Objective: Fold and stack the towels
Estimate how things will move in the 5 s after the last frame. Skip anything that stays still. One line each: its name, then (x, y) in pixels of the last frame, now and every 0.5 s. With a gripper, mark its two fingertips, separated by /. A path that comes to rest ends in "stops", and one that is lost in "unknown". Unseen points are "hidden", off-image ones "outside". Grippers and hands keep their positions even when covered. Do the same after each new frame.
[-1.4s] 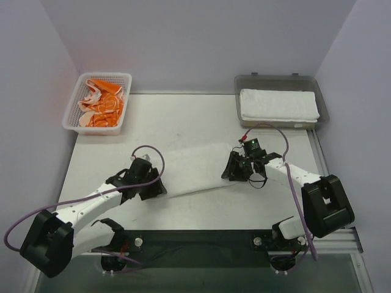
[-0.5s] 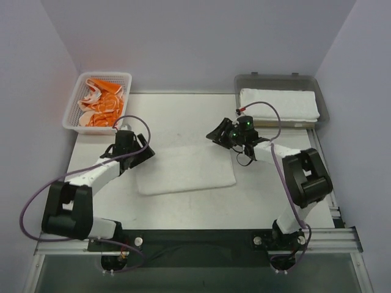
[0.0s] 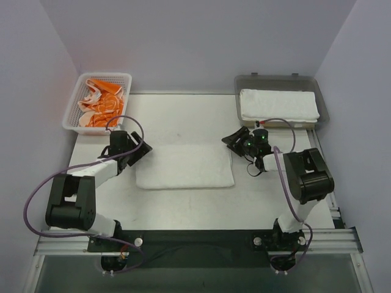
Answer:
white towel: (185, 167) (181, 168) (177, 169) (175, 170) (175, 170) (175, 170) (170, 169) (165, 169) stops
robot's left gripper: (140, 157)/(151, 147) (143, 177)/(152, 170) (125, 177)/(141, 164) (161, 155)/(183, 157) (201, 165)/(221, 174) (213, 170)/(230, 179) (214, 179)/(214, 179) (200, 182)/(201, 182) (199, 183)/(199, 183) (200, 181)/(200, 181) (200, 179)/(201, 179)
robot's right gripper: (223, 141)/(227, 145) (221, 162)/(225, 166) (240, 159)/(248, 163) (252, 162)/(270, 170) (262, 166)/(280, 177) (265, 172)/(284, 183) (264, 172)/(282, 184) (241, 166)/(254, 177) (218, 161)/(227, 172) (202, 161)/(211, 172) (193, 164)/(201, 176)

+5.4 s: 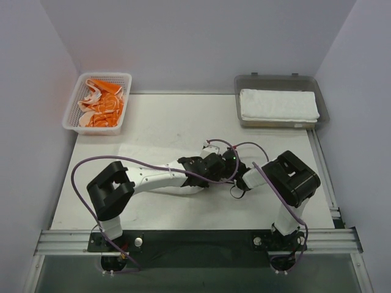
white towel: (164, 169) (181, 153) (205, 129) (234, 102) (252, 93) (261, 91) (269, 92) (279, 96) (288, 101) stops
robot's left gripper: (200, 179)/(202, 180) (171, 160)/(192, 161) (127, 165)/(147, 161) (126, 167)/(146, 164) (126, 169)/(146, 165) (126, 169)/(146, 165) (126, 169)/(147, 166) (127, 170)/(147, 167) (127, 171)/(147, 167) (127, 170)/(148, 166) (130, 168)/(150, 165)
robot's right gripper: (198, 173)/(199, 174) (209, 162)/(210, 163) (227, 105)/(228, 105) (257, 85)/(258, 85) (280, 76)/(281, 77) (294, 76)/(295, 76) (302, 76)/(303, 76) (316, 76)/(318, 76) (309, 80)/(330, 81) (271, 91)/(287, 91) (242, 96)/(254, 95)

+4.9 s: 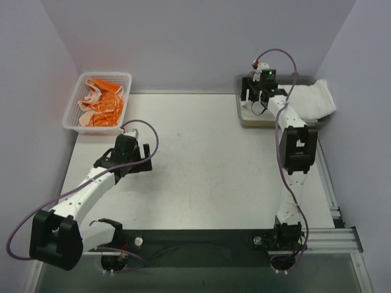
white towel: (288, 101) (290, 101) (290, 101) (287, 101) (283, 101) (279, 102) (276, 103) (274, 103) stops
grey plastic tray: (281, 101) (281, 101) (281, 101) (280, 102) (276, 102) (272, 103) (269, 104) stops
robot's left gripper: (130, 168)/(150, 165) (130, 168)/(151, 166) (130, 167)/(150, 165) (130, 167)/(150, 165) (130, 167)/(150, 165) (130, 167)/(150, 164) (129, 166)/(150, 164) (129, 166)/(150, 164) (129, 165)/(150, 163) (113, 126)/(134, 118) (83, 116)/(98, 103)
robot's right gripper: (242, 95)/(255, 94) (247, 100)/(252, 100) (248, 99)/(248, 99) (243, 97)/(243, 97) (239, 103)/(239, 102) (235, 101)/(235, 101) (226, 101)/(234, 99) (232, 95)/(233, 95) (228, 109)/(233, 109) (245, 107)/(266, 107) (219, 132)/(238, 129)

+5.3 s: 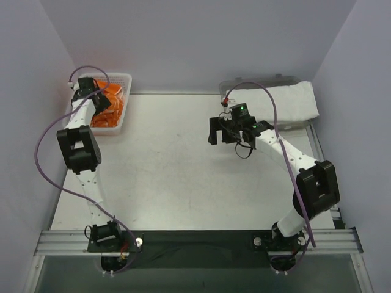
orange Doraemon towel: (102, 104) (106, 100) (121, 80) (149, 93) (198, 160) (199, 161) (189, 171) stops
robot's left gripper: (91, 118)/(105, 107) (102, 115)/(103, 114) (84, 53)/(85, 52) (150, 100)/(153, 100) (147, 165)/(165, 162) (146, 175)/(163, 171) (153, 192)/(154, 192) (142, 195)/(159, 188) (151, 136)/(168, 135) (159, 131)/(175, 130) (152, 146)/(166, 144)
robot's right gripper: (209, 140)/(226, 136) (206, 139)/(224, 134) (211, 141)/(229, 136) (216, 138)/(235, 133) (216, 155)/(233, 150) (223, 173)/(236, 170) (207, 185)/(218, 179) (209, 182)/(217, 173) (223, 157)/(231, 151) (225, 155)/(231, 150) (226, 152)/(227, 151)

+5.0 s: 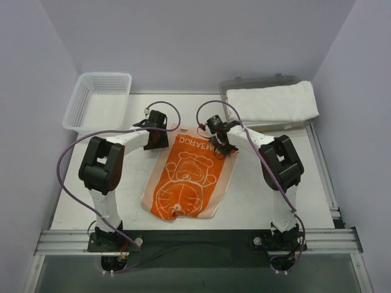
orange Doraemon towel: (189, 173) (188, 179) (188, 184) (187, 182) (186, 180) (184, 178) (184, 183) (182, 186) (182, 186) (182, 186) (182, 168)
robot's left gripper: (151, 148)/(164, 146) (151, 165)/(164, 163) (140, 168)/(160, 166) (148, 141)/(165, 139) (154, 132)/(167, 132) (163, 130)/(163, 130) (154, 150)/(154, 150) (150, 160)/(150, 160) (149, 159)/(149, 159) (148, 159)/(148, 159) (146, 154)/(146, 154)
robot's right gripper: (226, 152)/(227, 152) (226, 148)/(226, 148) (223, 144)/(223, 144) (221, 145)/(221, 145) (221, 146)/(221, 146) (220, 147)/(220, 147) (220, 148)/(220, 148) (212, 145)/(222, 138) (211, 141)/(220, 136) (212, 141)/(216, 139) (214, 138)/(214, 138)

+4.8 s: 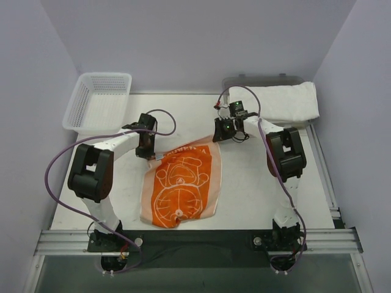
orange Doraemon towel: (182, 184) (181, 137) (179, 93) (177, 102) (183, 129) (186, 143) (190, 132) (192, 139) (193, 146) (193, 149) (194, 151)
robot's left gripper: (148, 158)/(148, 158) (141, 122)/(141, 122) (111, 53)/(111, 53) (79, 60)/(79, 60) (102, 34)/(102, 34) (137, 69)/(137, 69) (140, 79)/(140, 79) (144, 121)/(144, 121) (152, 151)/(152, 151) (147, 173)/(162, 170) (142, 173)/(160, 167)
robot's right gripper: (214, 140)/(214, 140) (218, 108)/(218, 108) (240, 64)/(240, 63) (269, 65)/(269, 65) (255, 30)/(255, 30) (220, 56)/(220, 56) (220, 72)/(220, 72) (224, 112)/(224, 112) (231, 139)/(231, 139) (229, 166)/(236, 167) (231, 159)/(241, 159)

